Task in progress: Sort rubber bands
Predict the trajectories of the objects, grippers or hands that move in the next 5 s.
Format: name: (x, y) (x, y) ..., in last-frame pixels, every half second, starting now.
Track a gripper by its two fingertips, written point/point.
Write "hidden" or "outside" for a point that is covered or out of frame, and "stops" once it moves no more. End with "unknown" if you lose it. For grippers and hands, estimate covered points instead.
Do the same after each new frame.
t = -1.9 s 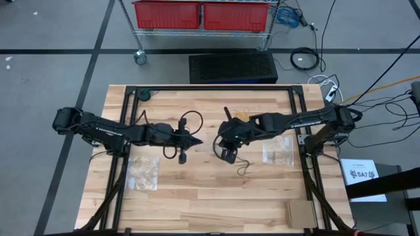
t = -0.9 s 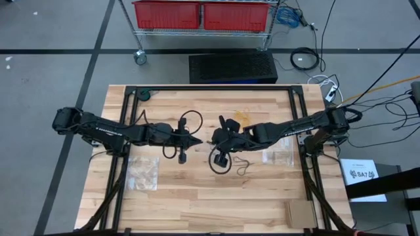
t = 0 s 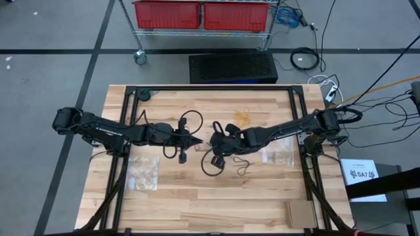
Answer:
black rubber bands: (213, 147) (213, 157) stops
black rubber bands: (242, 166) (242, 166) (242, 166) hidden (242, 166) (242, 166) (241, 164) (236, 160) (227, 153) (218, 146) (215, 143)
robot's right gripper: (215, 145)/(215, 145) (209, 148)/(211, 142) (219, 153)/(221, 144) (246, 166)/(248, 157) (243, 165)/(245, 157) (244, 168)/(245, 160) (243, 166)/(244, 158) (240, 157)/(240, 157) (229, 169)/(229, 169) (220, 143)/(220, 143) (219, 132)/(219, 132)

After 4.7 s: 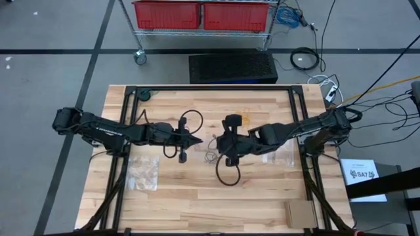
black rubber bands: (214, 144) (216, 143) (218, 142) (215, 149) (214, 152) (214, 153) (214, 155) (213, 157) hidden hidden (214, 165)
robot's right gripper: (218, 137)/(218, 137) (220, 131)/(220, 131) (221, 140)/(221, 140) (216, 145)/(216, 145) (217, 138)/(217, 138) (216, 143)/(216, 143) (213, 137)/(213, 137) (211, 144)/(211, 144) (208, 155)/(209, 155) (207, 152)/(207, 146) (209, 143)/(210, 136)

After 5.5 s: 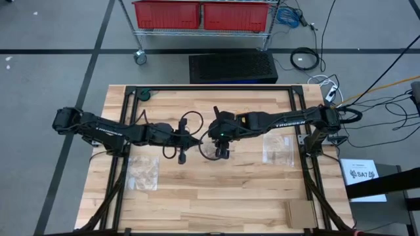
clear plastic zip bag: (214, 152) (216, 154) (217, 156) (219, 160) (220, 169) (221, 173) (221, 174) (220, 175) (220, 169) stops
black rubber bands: (215, 154) (215, 155) (216, 155) (217, 156) (217, 163) (218, 165) (219, 165) (219, 165) (217, 156) (215, 154) (214, 159)
black rubber bands: (215, 155) (216, 155) (216, 156) (217, 157) (218, 164) (219, 165) (219, 165) (219, 165) (218, 157) (215, 154) (215, 159)
robot's left gripper: (203, 143)/(203, 143) (203, 143)/(203, 143) (202, 142)/(202, 142) (212, 163)/(212, 163) (210, 185)/(210, 187) (215, 186)/(214, 193) (219, 160)/(219, 164) (217, 162)/(217, 162) (218, 150)/(218, 150) (214, 150)/(214, 150) (215, 151)/(215, 157)
robot's right gripper: (213, 141)/(214, 134) (229, 136)/(230, 128) (238, 141)/(240, 135) (243, 154)/(243, 154) (239, 177)/(239, 177) (235, 183)/(235, 183) (234, 180)/(234, 180) (232, 177)/(232, 177) (218, 186)/(218, 186) (220, 181)/(220, 181) (226, 186)/(226, 186)

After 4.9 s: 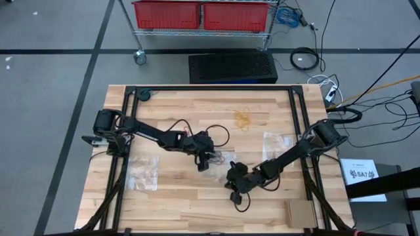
black rubber bands: (215, 158) (213, 162) (212, 166) (211, 170) (211, 170) (211, 170) (212, 171) (213, 171) (212, 167) (211, 164) (211, 163)
black rubber bands: (215, 159) (214, 163) (213, 167) (212, 170) (212, 170) (212, 170) (213, 171) (214, 171) (213, 167) (212, 164) (212, 163)
robot's left gripper: (214, 152)/(215, 156) (210, 145)/(210, 149) (205, 162)/(205, 162) (199, 173)/(199, 173) (199, 162)/(199, 162) (199, 157)/(199, 157) (201, 146)/(201, 150) (200, 138)/(201, 142) (200, 146)/(200, 149) stops
robot's right gripper: (225, 185)/(225, 185) (227, 188)/(227, 188) (236, 183)/(236, 183) (240, 174)/(240, 174) (228, 158)/(228, 158) (225, 154)/(227, 148) (218, 156)/(219, 153) (215, 153)/(215, 153) (212, 147)/(212, 147) (210, 145)/(210, 145) (209, 145)/(209, 145)

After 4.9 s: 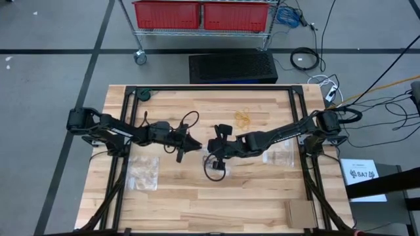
clear plastic zip bag: (217, 161) (217, 158) (219, 156) (219, 155) (218, 155) (218, 155) (216, 155) (210, 156) stops
black rubber bands: (211, 164) (211, 161) (212, 159) (213, 159) (213, 159) (212, 159) (210, 159) (204, 158) (204, 157) stops
black rubber bands: (212, 164) (212, 161) (213, 159) (213, 159) (213, 159) (213, 159) (210, 159) (204, 158) (205, 157) stops
robot's right gripper: (209, 145)/(209, 145) (209, 144)/(209, 144) (206, 145)/(206, 141) (205, 143)/(205, 139) (204, 144)/(205, 140) (204, 142)/(205, 141) (207, 142)/(207, 142) (214, 144)/(214, 144) (226, 149)/(226, 148) (230, 146)/(230, 146) (225, 144)/(226, 139)

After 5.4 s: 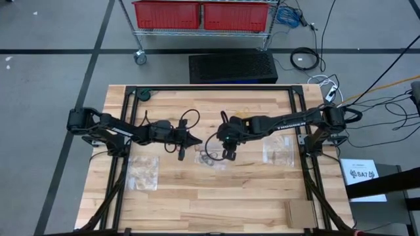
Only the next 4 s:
clear plastic zip bag: (213, 155) (213, 155) (212, 156) (211, 156) (212, 155) (212, 153) (213, 139) (198, 113) (187, 102)
black rubber bands: (209, 157) (209, 157) (208, 157) (208, 157) (208, 157) (209, 156) (210, 142) (196, 117) (184, 107)
black rubber bands: (209, 157) (209, 157) (209, 157) (209, 157) (209, 157) (210, 156) (211, 142) (197, 117) (185, 107)
robot's left gripper: (202, 142)/(202, 142) (202, 142)/(202, 142) (202, 142)/(202, 142) (202, 142)/(202, 142) (202, 142)/(202, 142) (202, 142)/(202, 142) (201, 127)/(201, 127) (189, 101)/(189, 101) (178, 94)/(179, 96)
robot's right gripper: (223, 144)/(224, 139) (224, 145)/(224, 142) (226, 145)/(226, 145) (230, 146)/(230, 145) (232, 146)/(232, 145) (230, 144)/(231, 139) (229, 138)/(231, 130) stops

